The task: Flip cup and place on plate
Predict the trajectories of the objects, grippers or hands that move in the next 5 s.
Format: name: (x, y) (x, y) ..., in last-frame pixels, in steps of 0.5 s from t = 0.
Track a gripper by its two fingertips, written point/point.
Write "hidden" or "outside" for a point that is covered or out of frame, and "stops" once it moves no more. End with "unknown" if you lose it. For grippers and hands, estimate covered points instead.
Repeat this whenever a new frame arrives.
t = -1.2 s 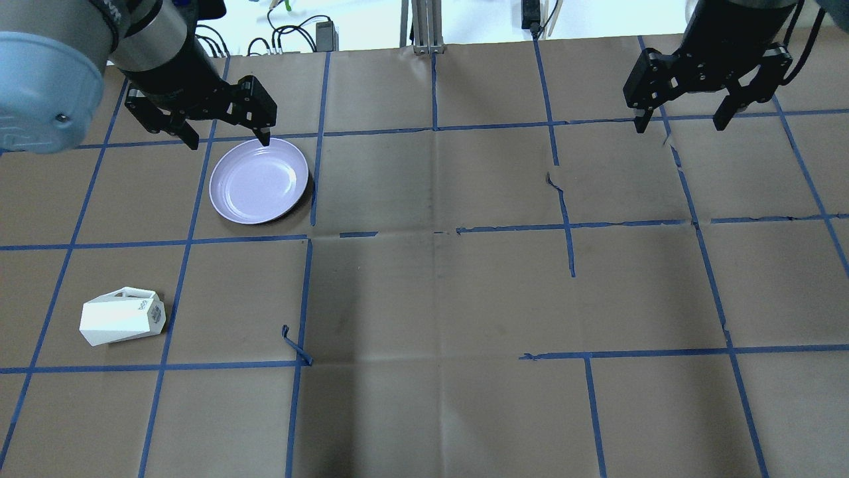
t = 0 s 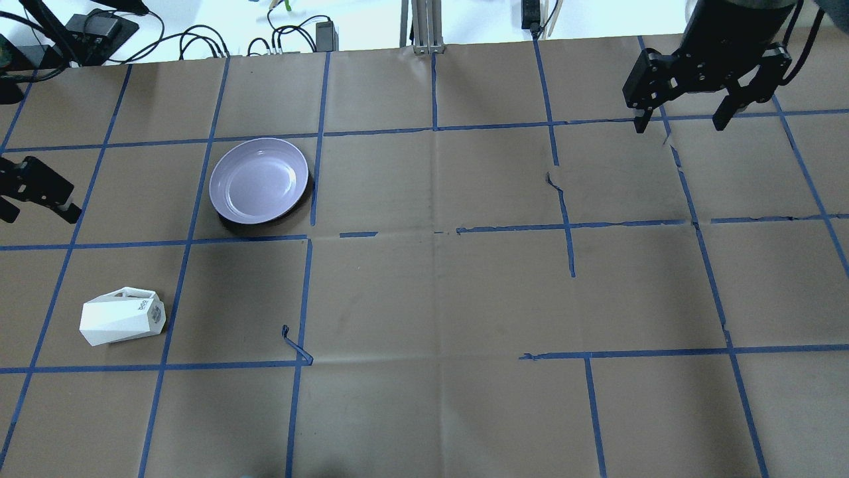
white faceted cup: (122, 316) (122, 316) (122, 316) (122, 316) (122, 316) (123, 316) (106, 297) (88, 259) (119, 204) (192, 169) (233, 174)
robot's left gripper: (16, 215)/(75, 216) outside/(29, 246) (16, 278)/(35, 263) (61, 299)/(61, 289) (97, 316)/(85, 307) (104, 317)/(96, 312) (89, 302)/(89, 302) (67, 266)/(67, 266) (120, 212)/(121, 213) (202, 178)/(203, 179) (244, 181)/(246, 182)

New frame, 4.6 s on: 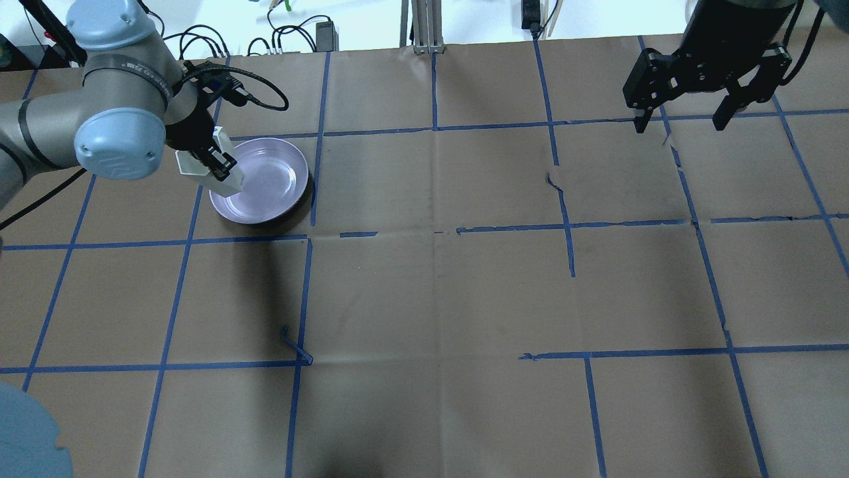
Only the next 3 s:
white faceted cup: (211, 162) (240, 178) (247, 183) stops
robot's left gripper: (218, 176)/(219, 177) (249, 183)/(250, 184) (255, 187)/(257, 188) (238, 174)/(264, 189) (201, 165)/(249, 184) (183, 179)/(245, 187) (176, 167)/(245, 169)

